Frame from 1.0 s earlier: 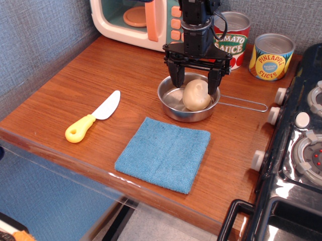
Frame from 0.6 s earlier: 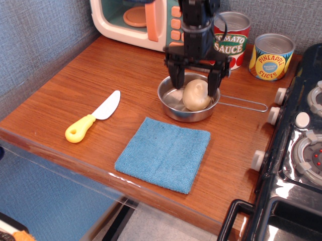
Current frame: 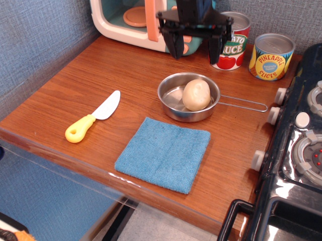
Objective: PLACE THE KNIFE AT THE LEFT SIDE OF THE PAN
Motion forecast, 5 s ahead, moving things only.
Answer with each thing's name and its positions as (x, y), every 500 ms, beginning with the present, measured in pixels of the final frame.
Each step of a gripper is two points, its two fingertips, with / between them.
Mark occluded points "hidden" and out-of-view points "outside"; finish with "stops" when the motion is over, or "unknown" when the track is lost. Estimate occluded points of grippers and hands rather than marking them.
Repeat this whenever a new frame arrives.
toy knife with yellow handle: (94, 116) (93, 117) (92, 117) (97, 127) (91, 119) (99, 114) (130, 93) (148, 79) (156, 79) (154, 82) (152, 86)
black robot gripper: (177, 58)/(214, 63) (127, 85)/(160, 96) (79, 123)/(106, 133) (80, 125)/(104, 134) (84, 123)/(97, 128) (92, 118)/(105, 123) (121, 94)/(132, 99) (140, 81)/(150, 85) (144, 80)/(163, 84) (135, 75)/(160, 82) (126, 70)/(157, 79)

